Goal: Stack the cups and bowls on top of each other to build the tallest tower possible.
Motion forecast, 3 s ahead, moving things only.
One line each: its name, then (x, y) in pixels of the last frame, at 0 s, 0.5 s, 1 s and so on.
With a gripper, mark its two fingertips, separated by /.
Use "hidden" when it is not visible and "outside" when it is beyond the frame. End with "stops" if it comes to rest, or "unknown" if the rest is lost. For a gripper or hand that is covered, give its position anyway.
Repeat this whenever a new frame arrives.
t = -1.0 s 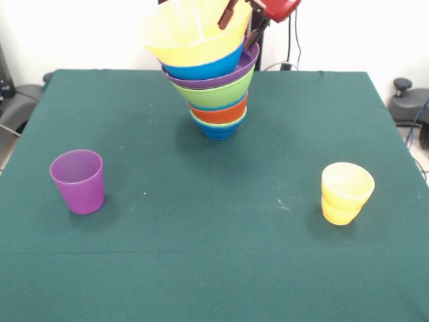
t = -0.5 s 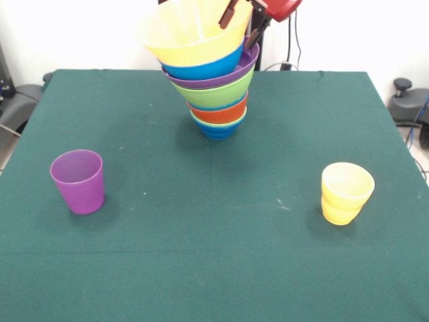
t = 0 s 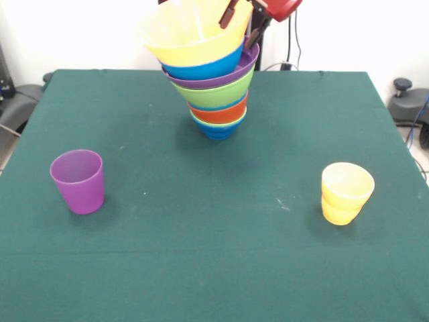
gripper: (245, 47)/(226, 32) (246, 47)/(226, 32) (242, 41)/(222, 26) (237, 24)/(216, 9) (248, 7)/outside outside outside

